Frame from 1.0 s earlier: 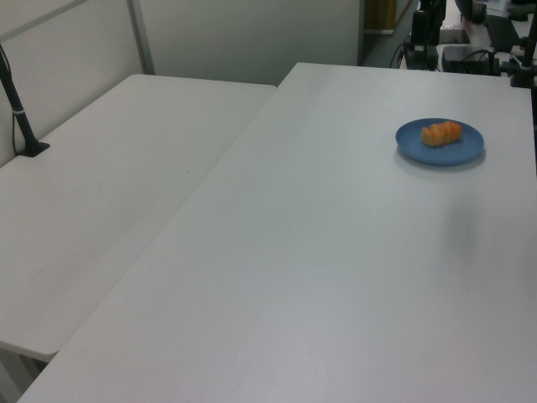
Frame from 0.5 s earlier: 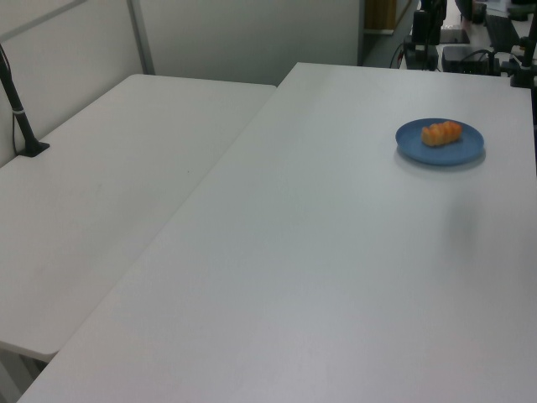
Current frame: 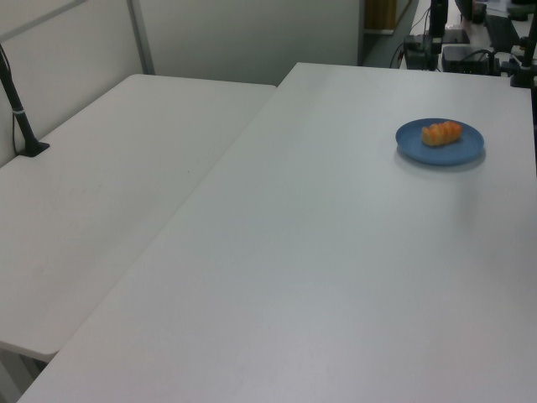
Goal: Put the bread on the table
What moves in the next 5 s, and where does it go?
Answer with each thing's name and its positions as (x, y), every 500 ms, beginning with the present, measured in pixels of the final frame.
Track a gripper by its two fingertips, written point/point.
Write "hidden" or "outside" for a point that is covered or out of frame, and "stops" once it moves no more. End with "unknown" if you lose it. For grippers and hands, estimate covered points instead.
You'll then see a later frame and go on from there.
orange bread loaf: (441, 133) (441, 133) (441, 133) (441, 133) (441, 133) (440, 131) (437, 125) (429, 113) (397, 140) (389, 187) (403, 241)
gripper: (438, 40)/(436, 55) (446, 52)/(452, 66) (450, 76)/(460, 89) (445, 102)/(457, 117) (442, 120)/(453, 134) (443, 131)/(449, 138) (442, 127)/(444, 132) (437, 113)/(436, 118) (405, 139)/(403, 145) (397, 186)/(395, 192) (411, 242)/(410, 249)

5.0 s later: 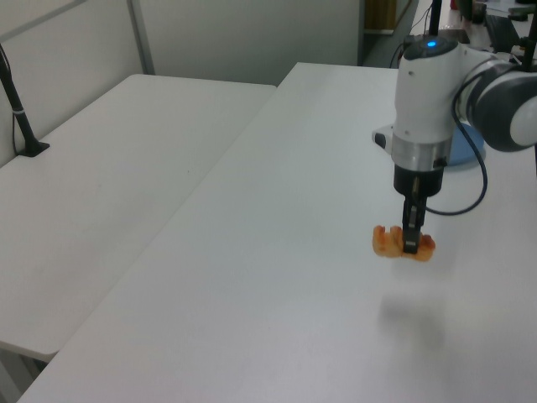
orange bread loaf: (404, 243) (404, 292) (415, 323) (402, 335) (408, 347) (409, 351) stops
gripper: (411, 244)/(410, 251) (412, 293)/(410, 301) (425, 324)/(424, 335) (410, 335)/(408, 346) (419, 349)/(416, 362) (422, 339)/(414, 370) (421, 325)/(411, 363) (407, 265)/(404, 303) (386, 164)/(384, 194) (401, 91)/(393, 112) (426, 53)/(415, 69)

